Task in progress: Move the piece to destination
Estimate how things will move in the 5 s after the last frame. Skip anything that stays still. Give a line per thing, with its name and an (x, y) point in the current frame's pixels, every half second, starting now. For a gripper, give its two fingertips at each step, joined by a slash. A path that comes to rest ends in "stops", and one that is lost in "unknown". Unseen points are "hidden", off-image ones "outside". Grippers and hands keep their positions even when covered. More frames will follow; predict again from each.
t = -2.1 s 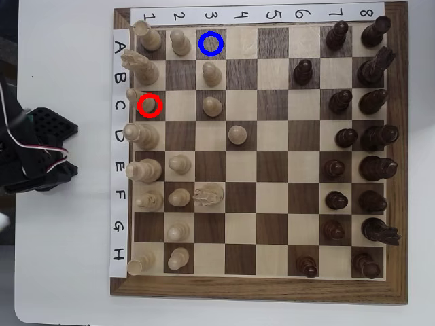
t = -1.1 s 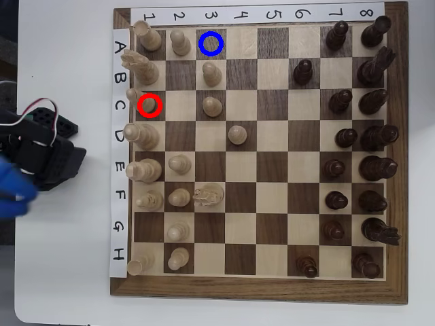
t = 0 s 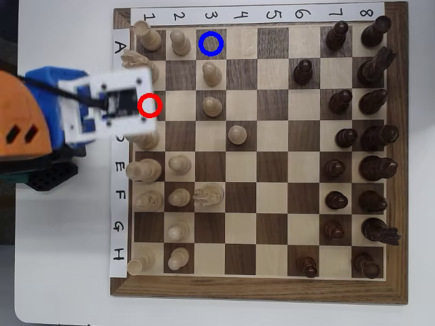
gripper: (129, 105)/(129, 105) (120, 95)/(120, 95) (112, 98)/(113, 101) (109, 91)/(114, 106) (111, 86)/(117, 104) (114, 95)/(119, 113) (115, 97)/(119, 113) (119, 90)/(125, 107) (127, 86)/(133, 103) (131, 85)/(137, 102) (131, 85)/(135, 96)

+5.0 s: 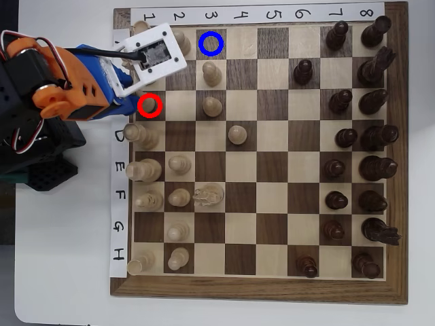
light wooden chess bishop: (142, 101) (142, 101) (142, 102) (143, 102) (142, 100) (143, 92) (149, 81) (159, 68) (170, 52) (182, 36) (201, 24)
gripper: (131, 85)/(135, 96) (137, 86)/(139, 94) (136, 89)/(138, 97) (132, 94)/(134, 102) (131, 90)/(133, 99) (133, 81)/(135, 90) (138, 74)/(140, 80) (146, 62)/(148, 69) (158, 47)/(160, 54) (174, 23)/(176, 30) (195, 11)/(198, 17)

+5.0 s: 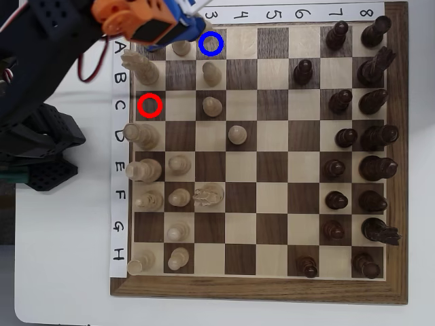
light wooden chess bishop: (201, 24) (213, 28) (217, 34) (215, 39) (213, 41) (209, 35) stops
gripper: (195, 11)/(198, 17) (208, 10)/(210, 17) (214, 19)/(216, 26) (209, 31)/(211, 37) (207, 27)/(209, 33) (205, 20)/(207, 26) (210, 22)/(212, 28) (209, 24)/(212, 30) (202, 23)/(205, 29) (202, 23)/(204, 29) (201, 22)/(206, 32)

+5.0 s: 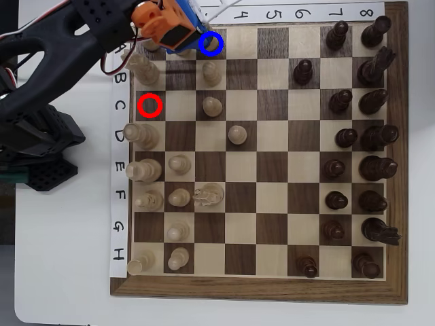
gripper: (201, 22)/(206, 32) (201, 17)/(208, 32) (201, 13)/(209, 29) outside/(214, 0) outside (141, 54)/(142, 56) (115, 206)/(115, 206) (46, 293)/(46, 293) (23, 301)/(23, 301) (32, 282)/(32, 282) (42, 263)/(42, 263)

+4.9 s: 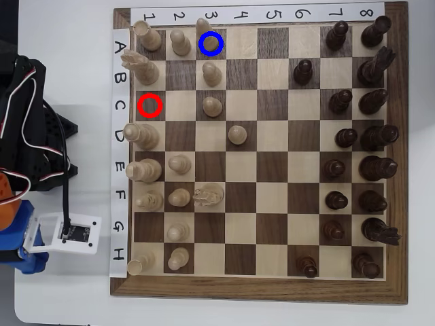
gripper: (41, 266)/(41, 266) (43, 259)/(43, 259) (44, 259)/(44, 259) (43, 259)/(43, 259) (40, 258)/(40, 258) stops

